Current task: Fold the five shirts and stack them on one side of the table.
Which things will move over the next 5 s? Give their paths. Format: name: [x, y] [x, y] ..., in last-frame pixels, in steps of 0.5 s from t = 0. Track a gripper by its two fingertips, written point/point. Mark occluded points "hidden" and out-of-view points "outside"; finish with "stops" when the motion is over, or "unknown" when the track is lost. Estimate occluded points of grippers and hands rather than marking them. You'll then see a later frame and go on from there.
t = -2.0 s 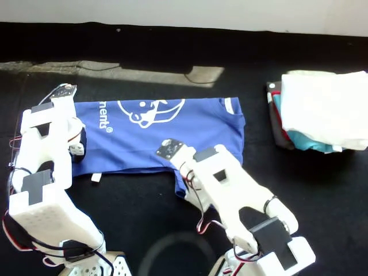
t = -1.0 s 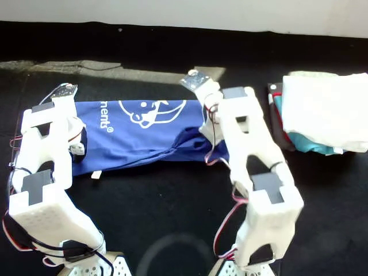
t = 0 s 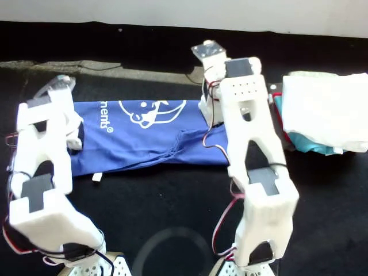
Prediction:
blue printed T-shirt: [149, 135] [149, 135] [149, 135] [145, 136] [119, 140] [117, 139] [138, 134] [150, 135] [153, 134] [154, 134] [156, 134]
left gripper: [74, 154]/[79, 133] [68, 137]/[66, 123] [74, 136]/[62, 133] [66, 137]/[62, 135] [34, 142]/[31, 140] [64, 134]/[61, 132] [135, 121]/[133, 118] [176, 118]/[174, 116] [183, 115]/[182, 112] [184, 122]/[183, 115] [184, 129]/[184, 118]
right gripper: [214, 126]/[229, 122] [223, 138]/[239, 134] [232, 162]/[248, 158] [233, 171]/[249, 166] [232, 185]/[247, 181] [233, 202]/[248, 198] [237, 214]/[251, 211] stops

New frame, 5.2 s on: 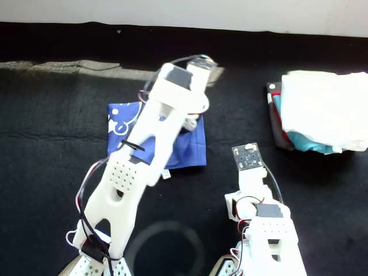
blue printed T-shirt: [156, 134] [156, 134] [158, 132] [155, 132] [155, 132] [156, 131] [156, 131] [156, 131] [158, 130] [160, 129] [171, 123]
left gripper: [184, 132]/[185, 120] [194, 128]/[194, 117] [129, 120]/[128, 113] [120, 108]/[119, 101] [105, 95]/[111, 76] [72, 132]/[76, 111] [59, 147]/[63, 125] [59, 147]/[63, 125] [57, 147]/[59, 125] [53, 149]/[53, 127] [50, 149]/[49, 127]
right gripper: [237, 215]/[251, 212] [237, 215]/[251, 212] [237, 215]/[251, 212] [237, 213]/[251, 210] [225, 169]/[241, 164] [203, 148]/[221, 144] [193, 129]/[214, 127] [182, 120]/[206, 121] [176, 118]/[197, 119] [178, 118]/[192, 118] [189, 113]/[196, 112]

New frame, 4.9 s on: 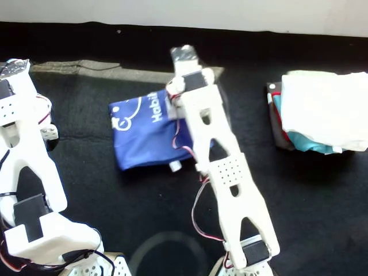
blue printed T-shirt: [162, 128] [216, 105] [276, 83] [313, 88] [320, 92] [325, 85] [331, 90] [334, 105] [335, 110] [333, 112] [330, 113]
left gripper: [51, 150]/[49, 128] [56, 148]/[58, 127] [67, 149]/[74, 128] [68, 152]/[76, 132] [68, 152]/[76, 132] [68, 151]/[76, 131] [68, 150]/[76, 130] [68, 150]/[76, 129] [68, 150]/[76, 129] [66, 150]/[73, 129] [52, 150]/[57, 129]
right gripper: [179, 118]/[187, 117] [230, 98]/[236, 98] [283, 82]/[288, 84] [325, 89]/[330, 91] [346, 93]/[351, 95] [345, 86]/[350, 88] [353, 91]/[357, 94] [364, 103]/[367, 106] [353, 102]/[359, 108] [301, 87]/[318, 93] [267, 92]/[282, 97]

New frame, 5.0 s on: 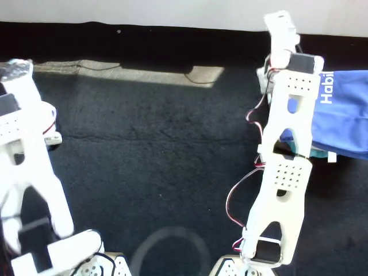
left gripper: [52, 150]/[57, 129] [67, 179]/[70, 164] [83, 208]/[83, 199] [96, 227]/[95, 222] [108, 231]/[104, 227] stops
right gripper: [267, 92]/[282, 97] [257, 140]/[272, 141] [247, 187]/[261, 186] [239, 219]/[253, 217] [236, 227]/[247, 228] stops

